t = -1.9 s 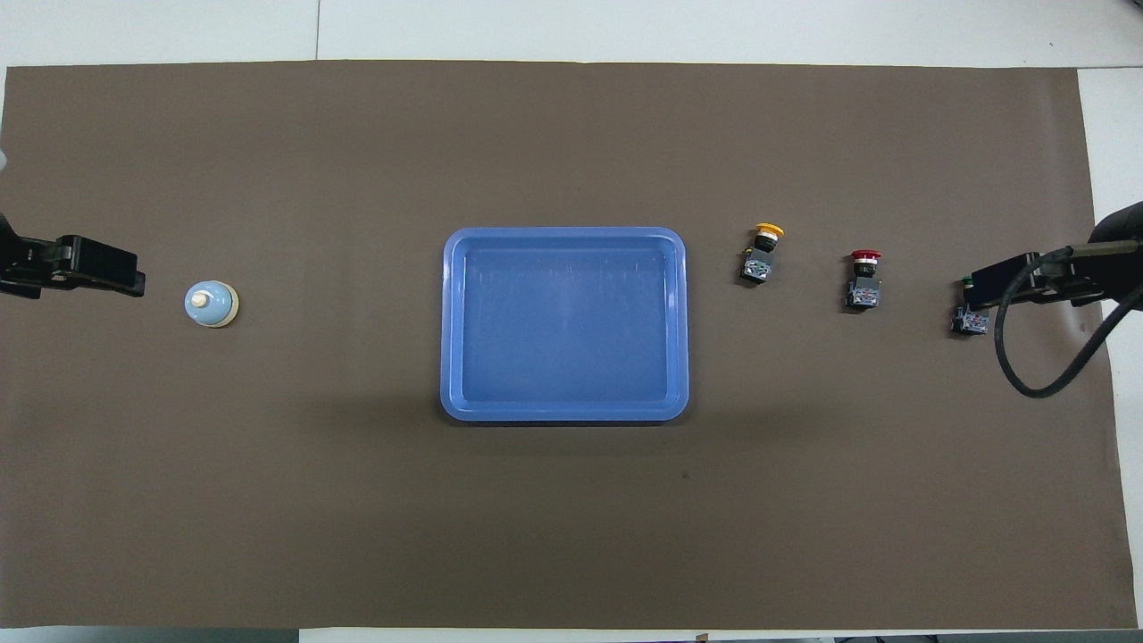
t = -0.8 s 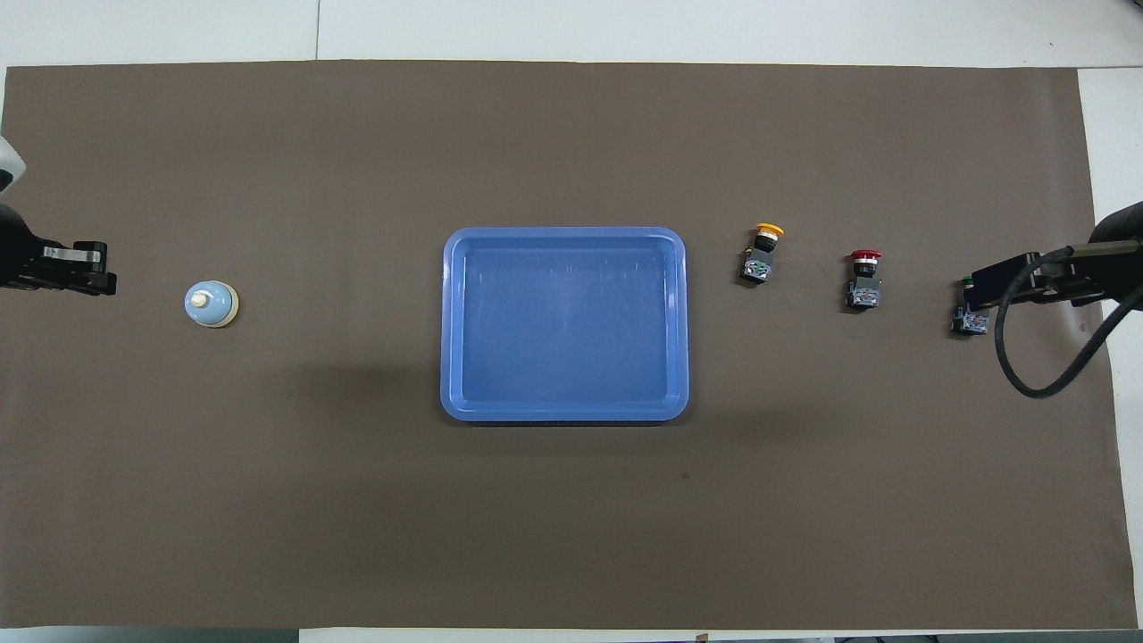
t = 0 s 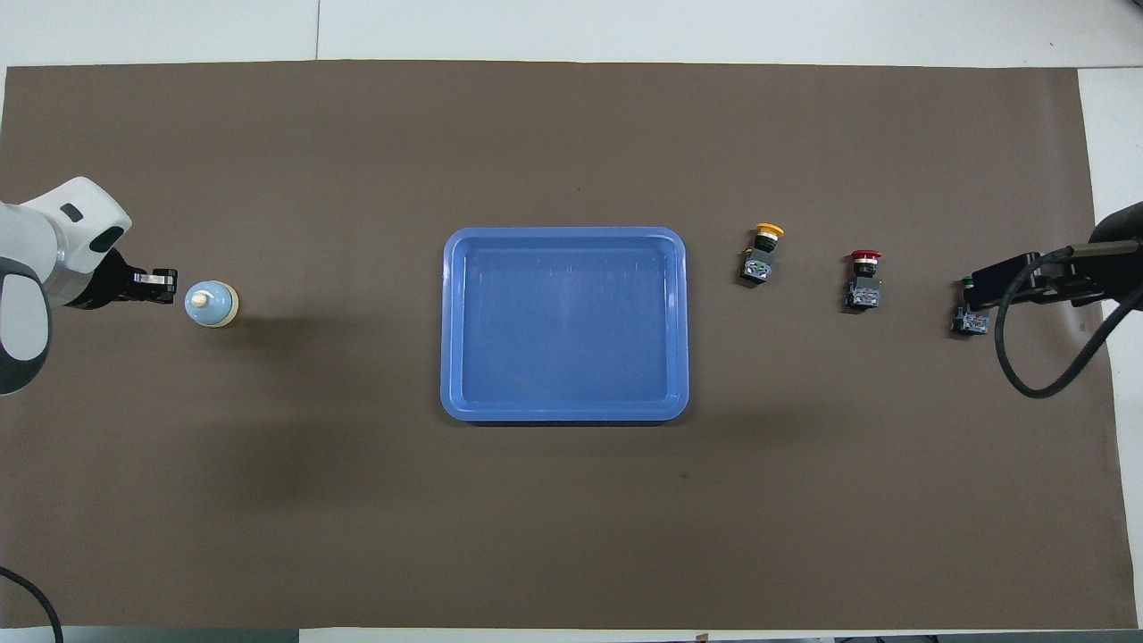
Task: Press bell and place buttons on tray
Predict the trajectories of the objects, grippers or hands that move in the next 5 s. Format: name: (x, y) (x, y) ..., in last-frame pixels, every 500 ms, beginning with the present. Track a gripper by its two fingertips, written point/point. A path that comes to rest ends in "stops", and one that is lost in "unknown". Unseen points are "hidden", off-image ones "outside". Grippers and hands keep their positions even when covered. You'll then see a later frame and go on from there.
robot's left gripper: (161, 291)/(160, 291) (172, 291)/(171, 291) (182, 291)/(182, 291) (186, 292)/(186, 292) (147, 291)/(124, 292) (107, 298)/(11, 304) (100, 300)/(2, 308) (118, 300)/(19, 308) (109, 300)/(10, 310) stops
robot's right gripper: (1074, 293)/(978, 298) (1074, 293)/(978, 298) (1074, 293)/(978, 298) (1073, 294)/(977, 298) (1065, 294)/(969, 300) (963, 279)/(878, 277) (817, 250)/(751, 242) (789, 245)/(729, 236) (781, 262)/(722, 254) (767, 269)/(740, 266) (742, 271)/(713, 269)

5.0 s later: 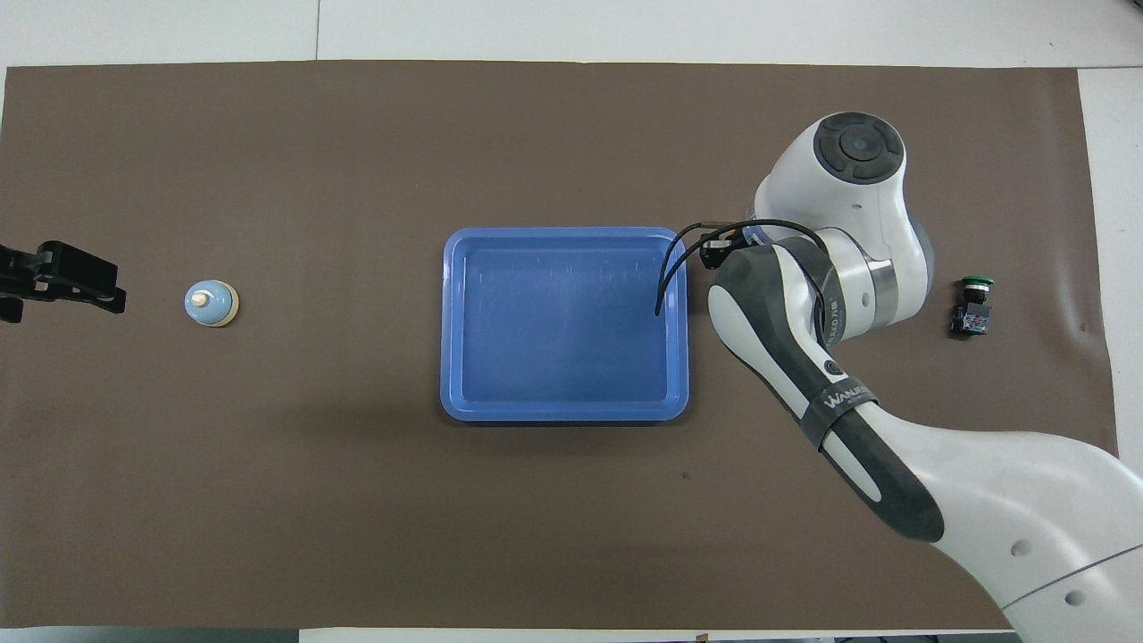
robot's right gripper: (749, 271)/(720, 269) (660, 299)/(630, 299) (652, 322)/(625, 323) (667, 323)/(614, 323) (786, 274)/(715, 264) (912, 267)/(844, 256) (899, 279)/(836, 269) (877, 289)/(833, 282) (867, 294)/(841, 290) (801, 265)/(771, 262) (630, 314)/(600, 312)

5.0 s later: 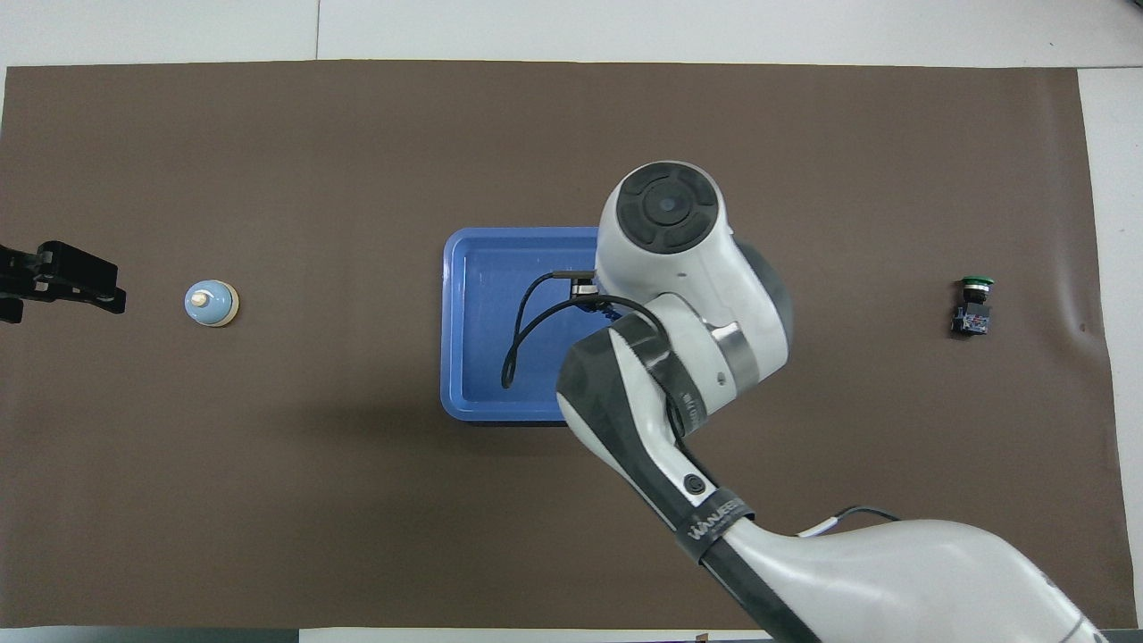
robot's right gripper: (642, 310)/(612, 308) (594, 341)/(568, 340) (600, 347)/(564, 344) (671, 315)/(604, 301) (908, 253)/(834, 240) (1013, 273)/(944, 268) (1006, 297)/(942, 293) (994, 314)/(948, 311) (970, 308)/(943, 307) (855, 268)/(823, 266) (639, 313)/(608, 308)

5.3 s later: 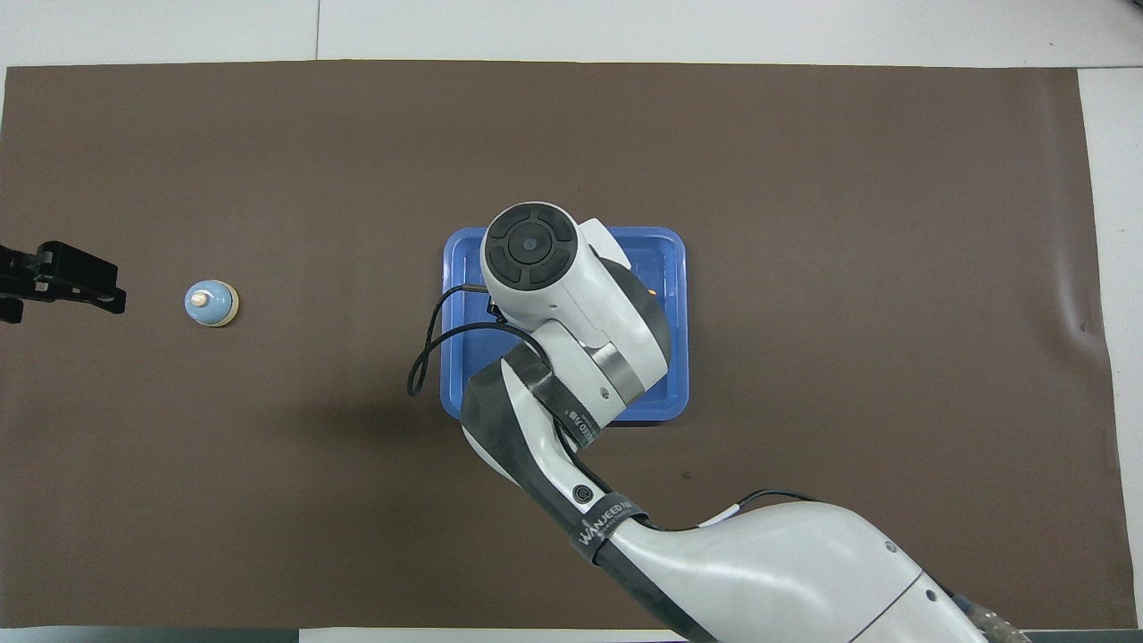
robot's right gripper: (568, 323)/(539, 318) (538, 355)/(512, 352) (555, 361)/(504, 356) (683, 276)/(613, 257) (890, 244)/(809, 233) (1059, 272)/(966, 267) (1117, 302)/(1014, 298) stops

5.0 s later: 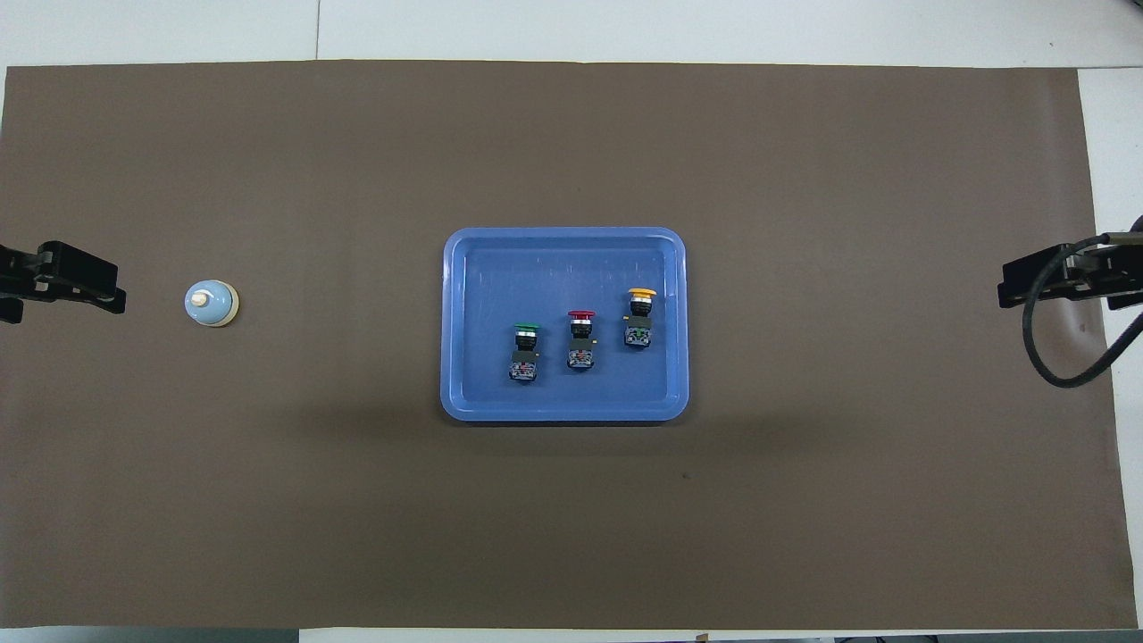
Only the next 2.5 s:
robot's left gripper: (109, 301)/(10, 311) (108, 290)/(14, 300) (140, 275)/(130, 276) (169, 282)/(168, 282) (190, 295)/(190, 295) (157, 277)/(150, 278)

